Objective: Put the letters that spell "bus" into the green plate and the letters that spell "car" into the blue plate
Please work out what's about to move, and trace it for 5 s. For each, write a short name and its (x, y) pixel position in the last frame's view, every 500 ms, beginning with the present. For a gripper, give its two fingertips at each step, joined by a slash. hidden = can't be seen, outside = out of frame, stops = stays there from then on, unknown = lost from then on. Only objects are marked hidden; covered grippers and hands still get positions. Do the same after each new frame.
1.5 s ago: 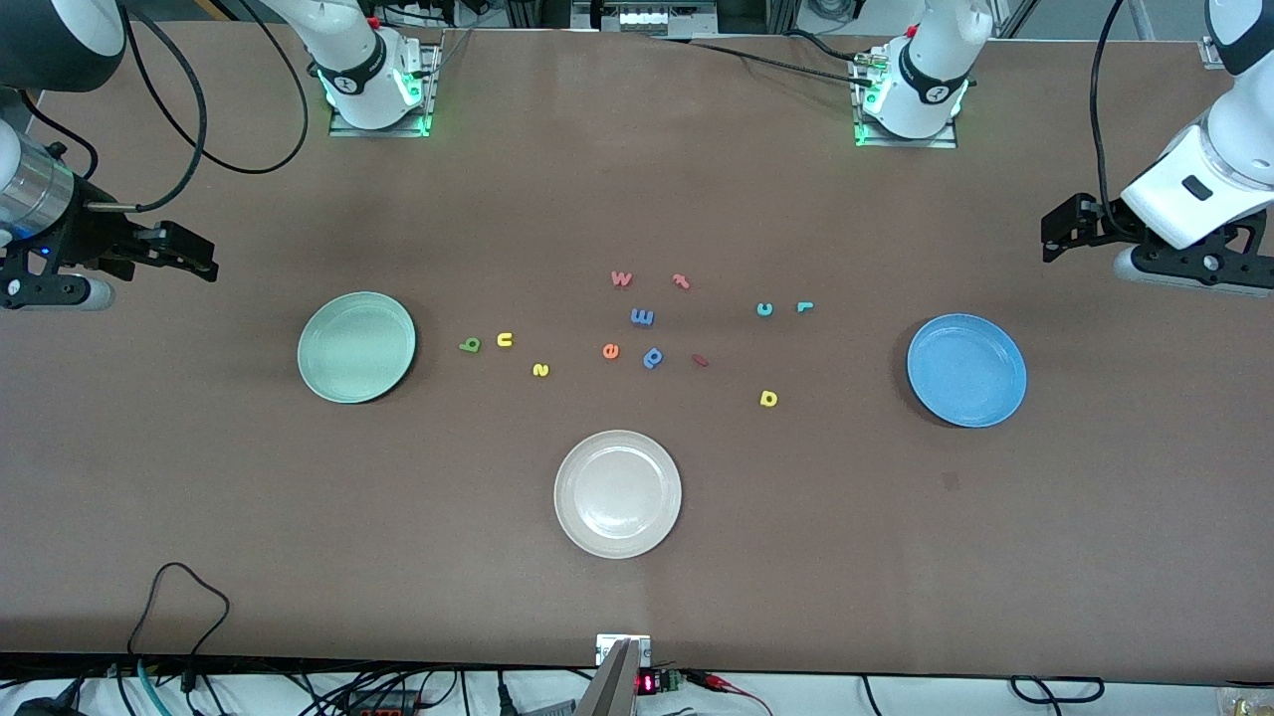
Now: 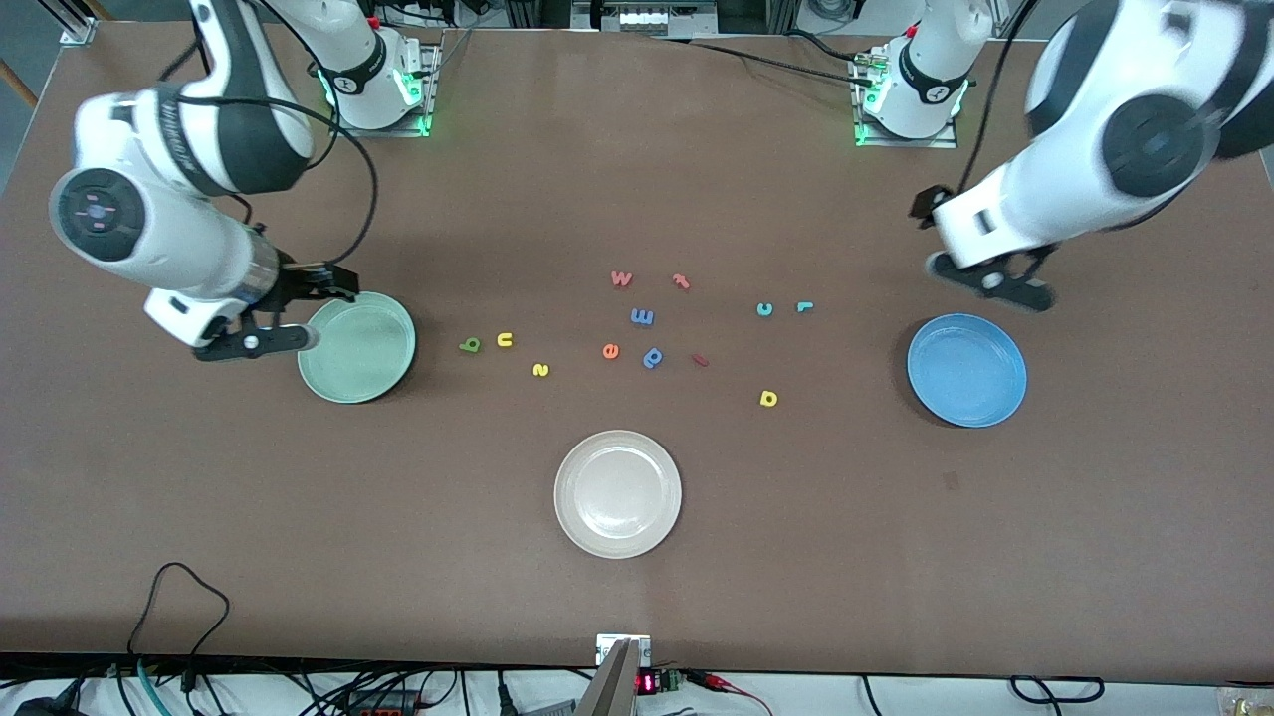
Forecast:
yellow letter a: (768, 398) hidden hidden hidden hidden hidden hidden hidden hidden hidden (938, 366)
robot's left gripper: (927, 224)/(994, 247) (800, 315)/(855, 340) (767, 357)/(818, 380) (751, 384)/(799, 405) (750, 391)/(780, 407) (763, 391)/(777, 398) (874, 363)/(890, 369) (941, 367)/(956, 372) (927, 359)/(959, 372) (853, 316)/(905, 340) (766, 301)/(809, 330)
robot's right gripper: (284, 306)/(348, 297) (351, 311)/(397, 301) (396, 307)/(430, 296) (441, 328)/(469, 308) (448, 361)/(471, 338) (454, 368)/(476, 344) (454, 364)/(476, 340) (455, 360)/(476, 336) (458, 358)/(479, 334) (462, 357)/(480, 335) (464, 354)/(474, 343)

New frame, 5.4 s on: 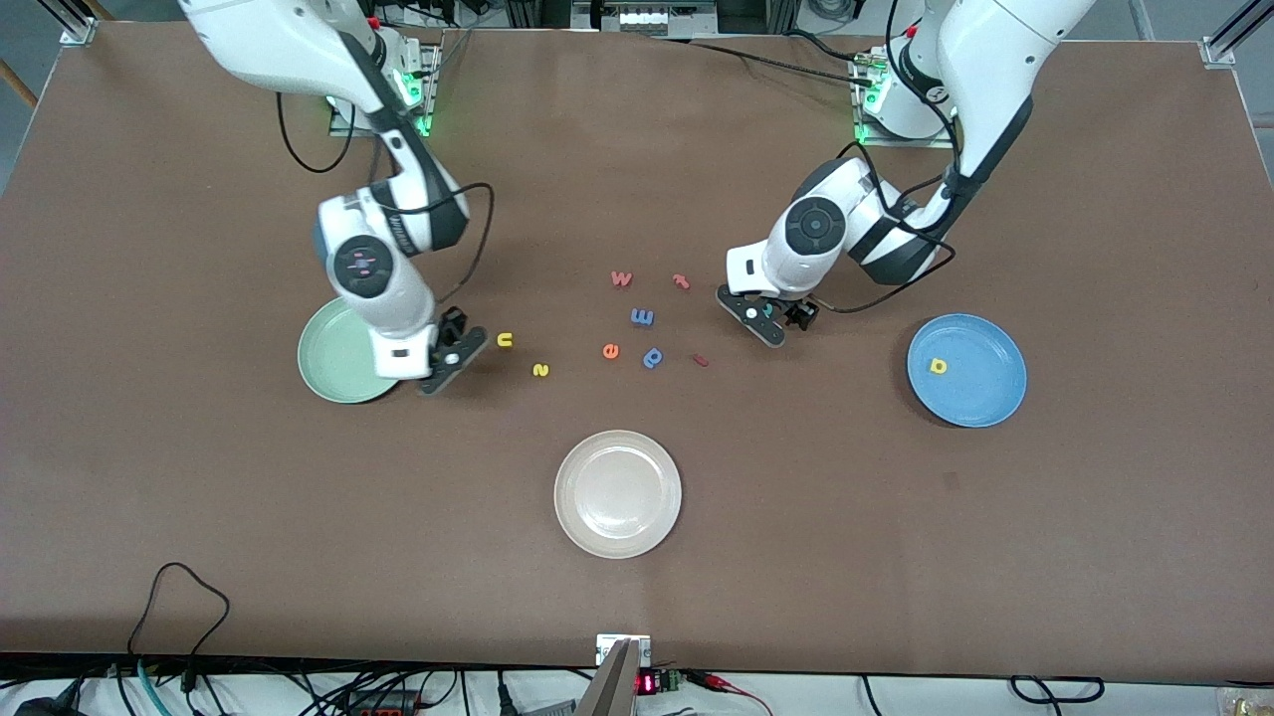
robot's left gripper: (749, 289)/(788, 320) (745, 295)/(780, 322) (758, 307)/(771, 317) (774, 306)/(788, 316) (853, 326)/(870, 335) (942, 354)/(960, 366) (906, 347)/(936, 373) (831, 328)/(855, 374) (878, 342)/(895, 388) (886, 345)/(898, 385) (891, 360)/(894, 375)
robot's right gripper: (437, 365)/(448, 355) (332, 360)/(347, 351) (322, 365)/(362, 342) (383, 350)/(416, 340) (452, 330)/(484, 328) (471, 341)/(502, 340) (482, 341)/(512, 340) (487, 341)/(517, 340) (494, 342)/(511, 341) (494, 346)/(508, 345) (390, 357)/(405, 355)

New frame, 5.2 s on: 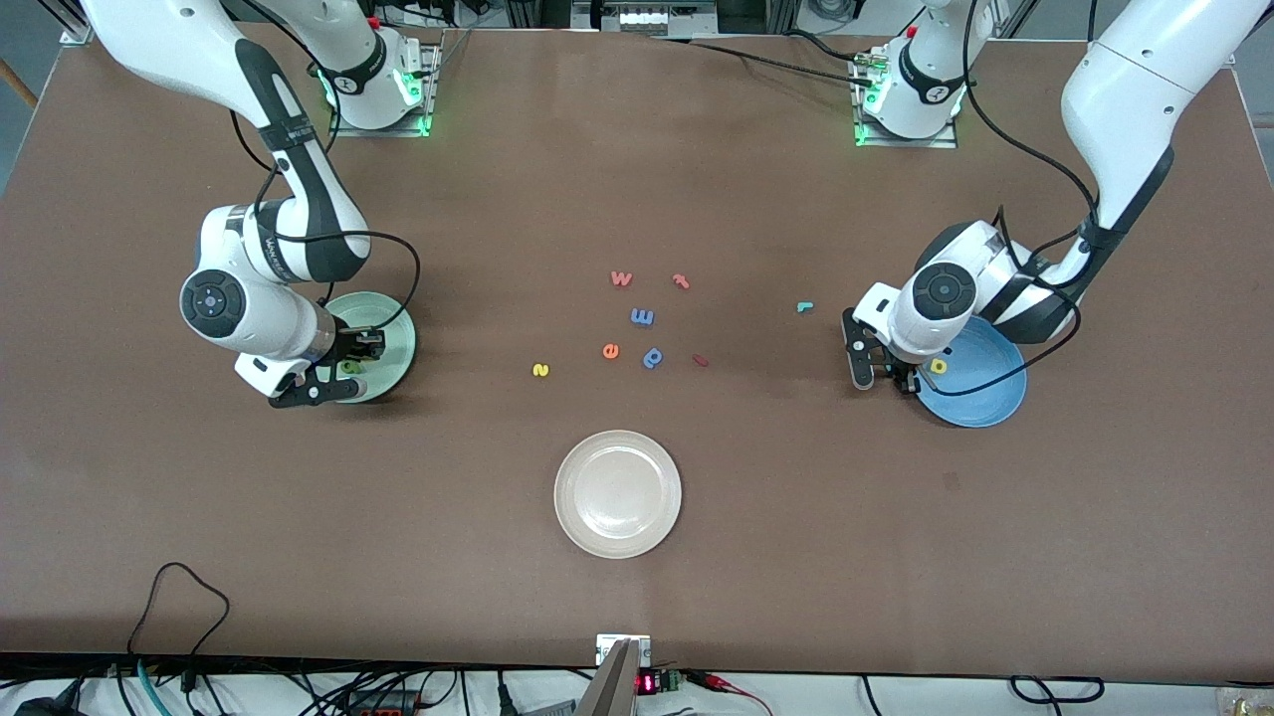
robot's left gripper: (891, 362)/(894, 374) (873, 358)/(875, 371) (958, 354)/(964, 367) (951, 333)/(968, 367) (866, 295)/(914, 323) (781, 279)/(830, 293) (788, 290)/(832, 311) (791, 300)/(824, 320) (802, 308)/(827, 322) stops
robot's right gripper: (359, 357)/(374, 354) (349, 357)/(394, 349) (424, 360)/(459, 355) (498, 353)/(526, 354) (517, 370)/(544, 372) (526, 367)/(553, 368) (526, 366)/(552, 368) (531, 367)/(545, 368) (477, 379)/(492, 379) (357, 348)/(372, 346) (349, 337)/(371, 335)

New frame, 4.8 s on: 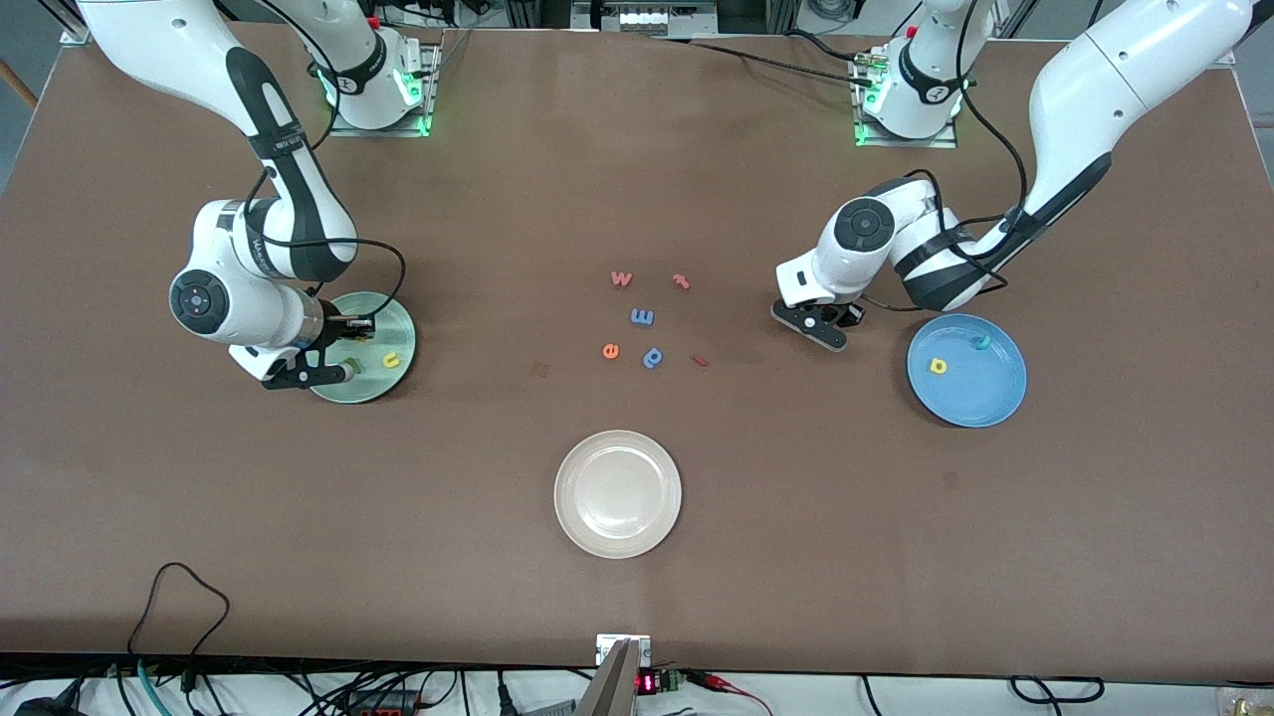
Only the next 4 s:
robot's left gripper: (811, 313)/(821, 319) (834, 316)/(843, 321) (917, 349)/(927, 353) (929, 338)/(966, 360) (977, 303)/(1042, 330) (1019, 307)/(1095, 329) (1063, 327)/(1138, 332) (1050, 296)/(1130, 296) (1045, 260)/(1126, 267)
robot's right gripper: (353, 335)/(368, 333) (314, 345)/(359, 339) (204, 319)/(271, 310) (93, 283)/(174, 277) (82, 281)/(162, 276) stops

